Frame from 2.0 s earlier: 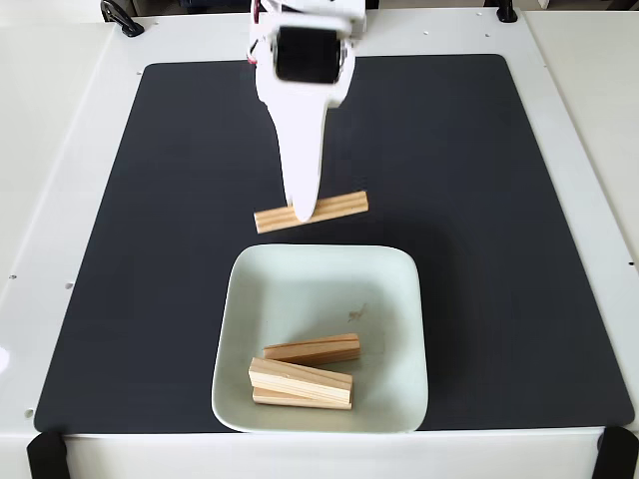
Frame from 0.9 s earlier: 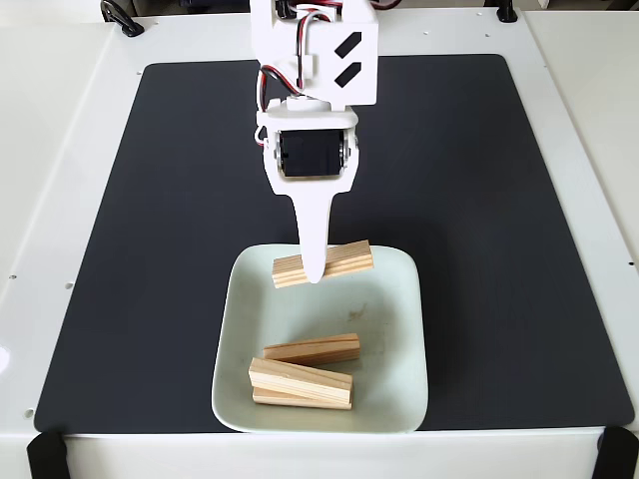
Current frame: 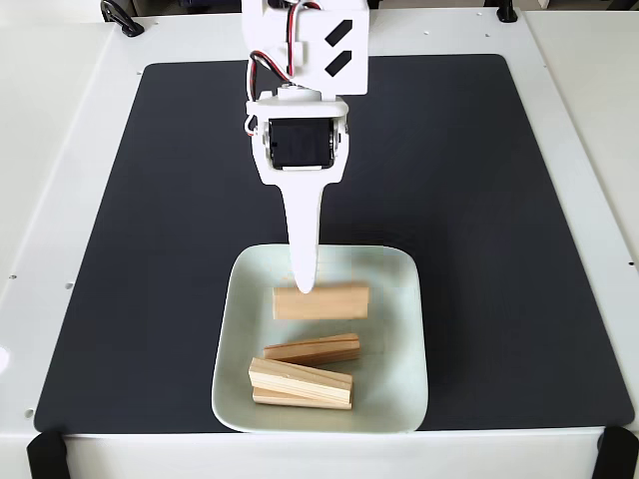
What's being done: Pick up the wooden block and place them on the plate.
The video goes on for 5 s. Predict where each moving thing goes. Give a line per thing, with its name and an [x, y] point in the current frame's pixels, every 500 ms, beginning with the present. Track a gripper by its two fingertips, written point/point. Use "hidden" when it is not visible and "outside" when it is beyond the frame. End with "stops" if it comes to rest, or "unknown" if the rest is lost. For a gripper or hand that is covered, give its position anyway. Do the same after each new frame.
wooden block: [321, 301] [316, 326] stops
gripper: [307, 260]/[305, 284] [306, 255]/[303, 289] [316, 226]/[316, 226] [340, 69]/[340, 68] outside [324, 62]/[324, 62] [327, 114]/[327, 114] stops

